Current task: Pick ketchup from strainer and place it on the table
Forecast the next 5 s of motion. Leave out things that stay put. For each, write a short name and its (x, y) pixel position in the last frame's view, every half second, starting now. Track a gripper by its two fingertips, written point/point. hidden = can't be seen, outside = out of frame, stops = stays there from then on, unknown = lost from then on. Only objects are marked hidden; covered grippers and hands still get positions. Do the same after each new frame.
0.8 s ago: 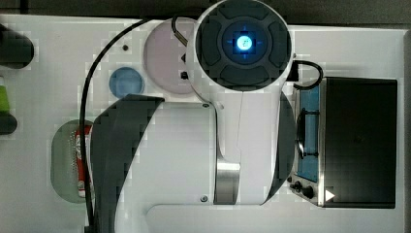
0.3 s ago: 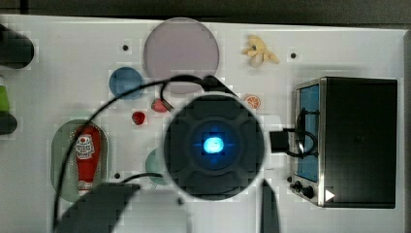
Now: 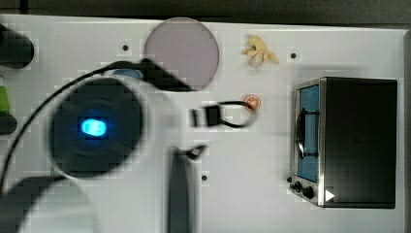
gripper: (188, 140)/(150, 114) (101, 138)/(64, 130) (70, 146)/(34, 145) (78, 145)/(45, 145) (96, 158)/(67, 155) (95, 152)/(76, 151) (93, 154)/(73, 154) (89, 149)/(65, 144) (126, 106)/(102, 98) (223, 112)/(206, 98) (243, 139)/(227, 125)

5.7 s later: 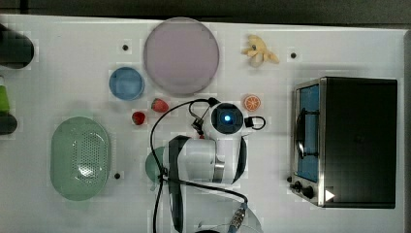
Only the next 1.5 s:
gripper: (224, 144)/(202, 130) (233, 132)/(208, 115) (243, 114)/(210, 84) (248, 123)/(212, 86)

